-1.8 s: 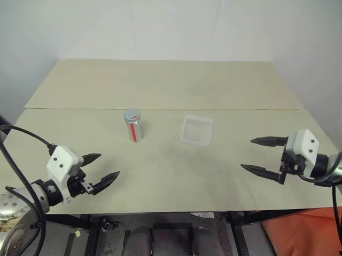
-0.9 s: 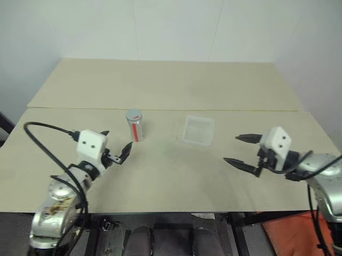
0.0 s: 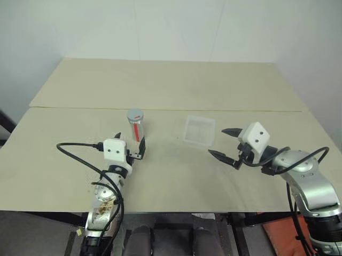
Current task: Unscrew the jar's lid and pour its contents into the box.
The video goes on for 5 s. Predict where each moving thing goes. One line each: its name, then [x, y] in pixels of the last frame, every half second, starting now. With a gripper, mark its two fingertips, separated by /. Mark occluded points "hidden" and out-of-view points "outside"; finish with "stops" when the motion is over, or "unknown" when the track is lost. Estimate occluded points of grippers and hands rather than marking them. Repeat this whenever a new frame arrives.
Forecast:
silver jar with red stripe: [136, 128] [136, 128] [136, 128] [136, 128] [138, 128] [151, 126] [165, 133] [170, 134] [170, 133] [170, 135] [170, 139]
grey lid with red mark: [134, 115] [134, 115] [134, 115] [134, 115] [137, 114] [151, 112] [167, 119] [172, 119] [172, 119] [171, 121] [173, 125]
left gripper: [121, 132]/[144, 136] [126, 130]/[148, 133] [127, 125]/[149, 128] [127, 121]/[149, 123] [130, 122]/[146, 122] [143, 120]/[158, 123] [159, 126]/[172, 133] [164, 127]/[176, 135] [164, 126]/[176, 135] [164, 128]/[176, 138] [165, 131]/[176, 141]
right gripper: [221, 131]/[208, 150] [220, 130]/[207, 150] [221, 129]/[207, 149] [222, 129]/[208, 149] [222, 130]/[207, 150] [209, 118]/[192, 135] [186, 109]/[165, 122] [179, 108]/[158, 119] [175, 109]/[159, 118] [173, 111]/[158, 121] [173, 115]/[159, 127]

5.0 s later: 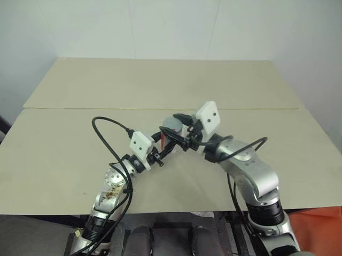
silver jar with red stripe: [170, 139] [173, 143] [175, 147] [177, 150] [176, 147] [174, 143] [174, 142] [175, 142] [175, 141] [176, 142] [178, 144]
grey lid with red mark: [173, 125] [175, 130] [178, 135] [180, 138] [178, 135] [177, 132] [177, 130] [178, 129] [178, 129] [179, 130] [182, 132]
left gripper: [165, 131]/[176, 141] [167, 135]/[179, 146] [169, 139]/[181, 151] [170, 142]/[183, 154] [169, 138]/[182, 149] [167, 136]/[180, 146] [167, 135]/[179, 146] [168, 134]/[180, 145] [169, 133]/[180, 145] [170, 134]/[181, 145] [172, 136]/[184, 146]
right gripper: [173, 115]/[159, 127] [171, 121]/[165, 136] [170, 126]/[171, 144] [171, 128]/[177, 151] [182, 111]/[175, 136] [184, 108]/[164, 126] [181, 112]/[159, 126] [181, 115]/[159, 128] [181, 117]/[162, 128] [179, 119]/[165, 130] [177, 121]/[171, 137]

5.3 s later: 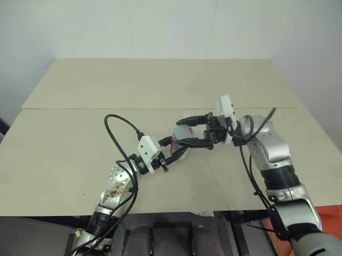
right gripper: [176, 123]/[175, 141] [171, 125]/[176, 145] [168, 125]/[175, 149] [175, 113]/[176, 140] [179, 104]/[173, 132] [182, 109]/[173, 135] [184, 115]/[173, 139] [193, 119]/[181, 142] [195, 119]/[183, 142] [188, 115]/[176, 140] [187, 116]/[175, 140]

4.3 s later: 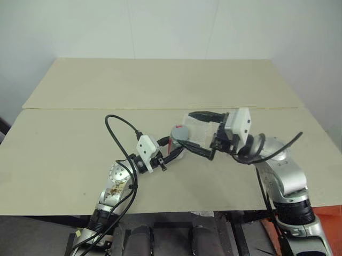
grey lid with red mark: [181, 133] [180, 133] [180, 132] [179, 132] [178, 132] [181, 133] [181, 133] [181, 134] [181, 130] [183, 124] [214, 142]
right gripper: [188, 114]/[176, 140] [188, 116]/[175, 140] [187, 117]/[175, 140] [191, 119]/[178, 142] [197, 120]/[184, 141] [187, 118]/[175, 141] [183, 121]/[173, 141] [180, 124]/[172, 140] [180, 120]/[172, 136] [183, 114]/[174, 130] [216, 135]/[204, 145]

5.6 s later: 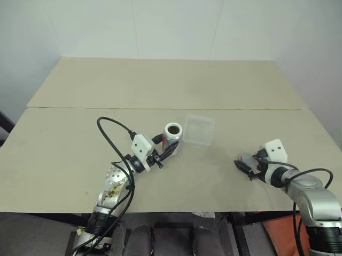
silver jar with red stripe: [172, 140] [169, 140] [173, 114] [185, 110] [194, 107] [196, 103] [175, 96] [165, 110] [155, 124] [151, 130] [151, 130]
left gripper: [165, 134]/[178, 141] [162, 134]/[175, 142] [167, 108]/[178, 117] [185, 106]/[192, 112] [198, 104]/[203, 107] [199, 101]/[204, 102] [168, 93]/[179, 101] [158, 109]/[173, 116] [149, 124]/[167, 131] [141, 135]/[160, 145] [129, 147]/[149, 162]
right gripper: [250, 156]/[234, 161] [249, 141]/[234, 158] [245, 140]/[229, 157] [244, 141]/[228, 157] [244, 140]/[226, 156] [244, 138]/[226, 153] [243, 139]/[224, 155] [237, 140]/[220, 156] [231, 141]/[215, 156] [230, 142]/[215, 159] [233, 146]/[221, 166]

